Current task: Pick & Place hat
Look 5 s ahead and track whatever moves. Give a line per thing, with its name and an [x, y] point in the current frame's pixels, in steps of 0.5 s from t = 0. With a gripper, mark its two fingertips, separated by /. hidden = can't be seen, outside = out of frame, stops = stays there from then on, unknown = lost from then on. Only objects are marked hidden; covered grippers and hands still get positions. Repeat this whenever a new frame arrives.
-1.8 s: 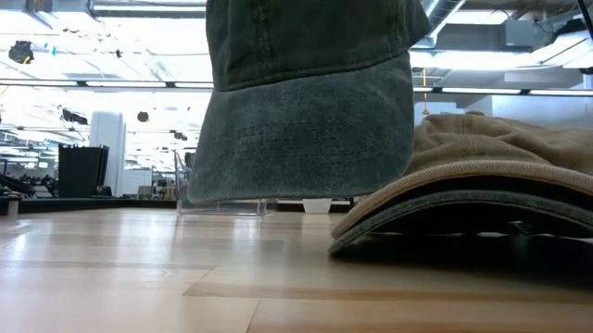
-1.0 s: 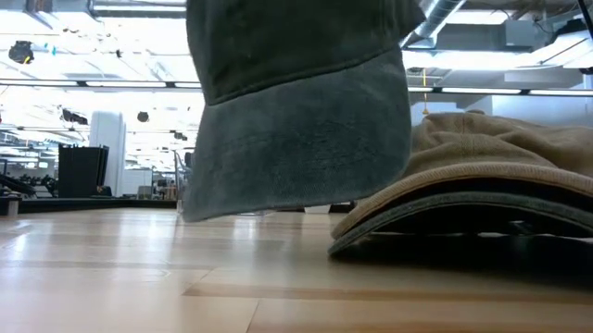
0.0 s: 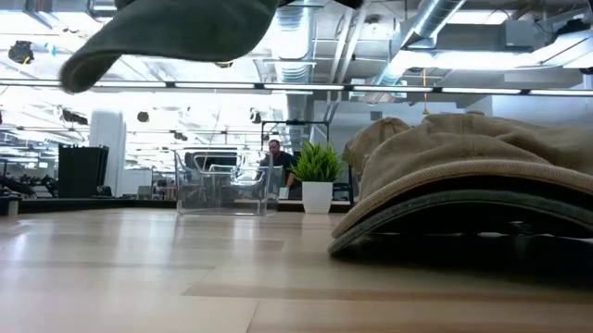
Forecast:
dark green baseball cap: [199, 9] [209, 23] [220, 37] [230, 51] [232, 75] [240, 102] [245, 128] [246, 138] [247, 148] [248, 155] [248, 158]
robot's left gripper: outside outside outside [223, 3]/[223, 3] [228, 30]/[228, 30] [236, 61]/[236, 61] [242, 86]/[242, 86] [244, 94]/[244, 94] [237, 107]/[237, 107] [237, 112]/[236, 113] [235, 116]/[233, 118]
robot's right gripper: outside outside/[334, 1] outside/[352, 7] outside/[355, 5] [350, 1]/[352, 8] stops

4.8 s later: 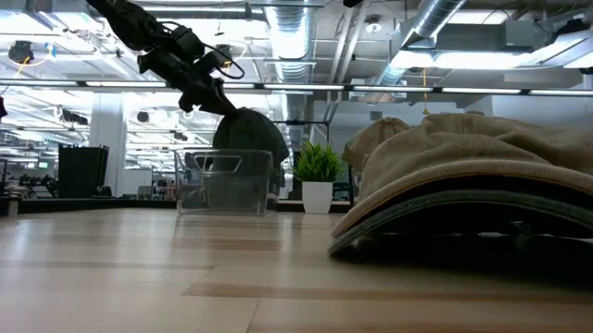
robot's left gripper: [237, 114]/[235, 115] [234, 118]/[232, 121] [231, 120]/[230, 122] [223, 89]/[224, 88] [199, 6]/outside outside outside outside outside outside outside
robot's right gripper: outside/[348, 5] outside/[348, 5] outside/[348, 5] outside/[351, 0] outside [275, 15]/[279, 21] [379, 61]/[382, 64] outside [442, 40]/[447, 40] [438, 60]/[442, 62] [392, 22]/[392, 22]

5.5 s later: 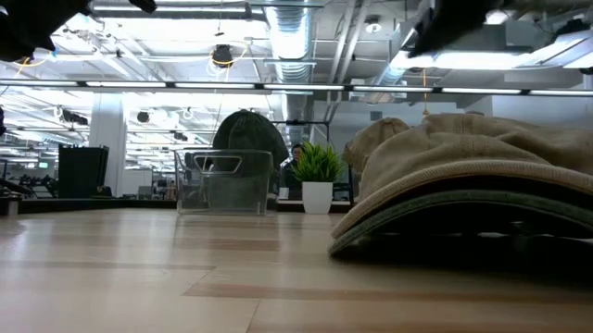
tan baseball cap: [484, 166] [484, 166] [484, 166] [484, 166] [484, 166] [482, 161] [480, 149] [470, 126] [452, 92] [421, 71] [401, 73]
robot's right gripper: [410, 59]/[410, 60] [436, 57]/[433, 66] [461, 80]/[454, 96] [482, 116]/[472, 129] [474, 116]/[470, 125] [475, 121]/[474, 124] [469, 81]/[467, 85] [452, 45]/[451, 48] [431, 4]/[431, 8] outside outside

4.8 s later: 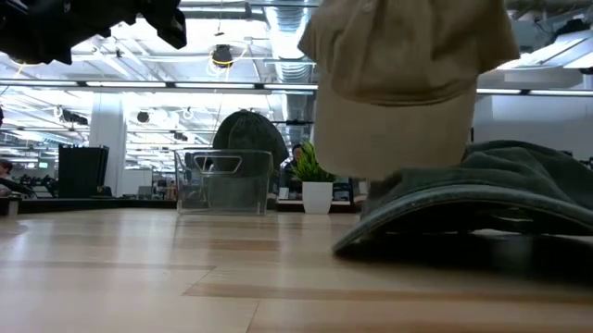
tan baseball cap: [402, 70] [398, 78] [389, 74] [374, 71] [368, 79] [380, 100] [387, 112] [394, 125] [392, 143] [392, 146] [392, 149]
robot's left gripper: outside outside outside outside outside [255, 7]/outside outside [262, 9]/outside [262, 2]/outside outside outside
robot's right gripper: outside outside outside outside [380, 17]/[378, 18] [386, 52]/[385, 52] [398, 65]/[397, 65] [408, 79]/[406, 79] [404, 100]/[402, 100] [405, 101]/[404, 101] [409, 112]/[408, 112]

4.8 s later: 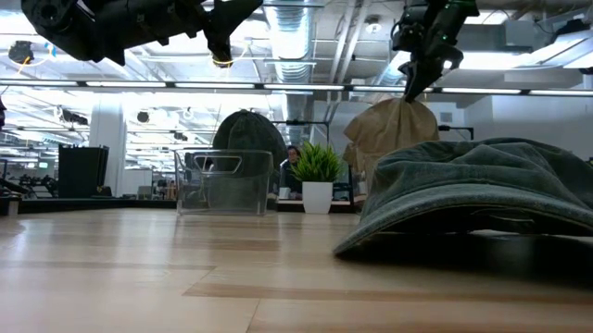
tan baseball cap: [392, 146] [392, 152] [392, 158] stops
robot's right gripper: [406, 101]/[404, 101] [409, 118]/[407, 118] [408, 117]/[405, 118] [410, 109]/[407, 113] [411, 80]/[409, 87] [427, 2]/[419, 18] [442, 27]/[435, 42] [439, 75]/[436, 87] [448, 96]/[441, 113] outside/[424, 21] outside

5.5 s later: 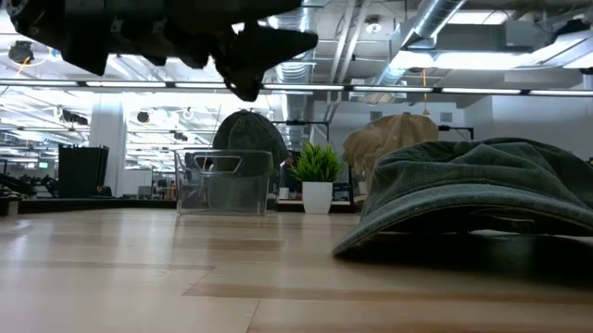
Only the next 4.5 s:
dark green baseball cap: [485, 192] [485, 192] [485, 192] [485, 194] [485, 195] [481, 185] [477, 157] [478, 132] [475, 128] [468, 137]
robot's left gripper: [313, 39]/[297, 6] [312, 76]/[299, 51] [316, 83]/[307, 61] [317, 83]/[307, 61] [318, 83]/[308, 61] [318, 83]/[308, 61] [318, 83]/[308, 61] [318, 83]/[308, 61] [318, 83]/[309, 60] [312, 53]/[289, 23]
robot's right gripper: outside [500, 77]/[495, 81] [479, 126]/[475, 121] [461, 148]/[456, 137] [456, 170]/[453, 160] [461, 158]/[459, 157] [440, 44]/[439, 47] outside outside outside

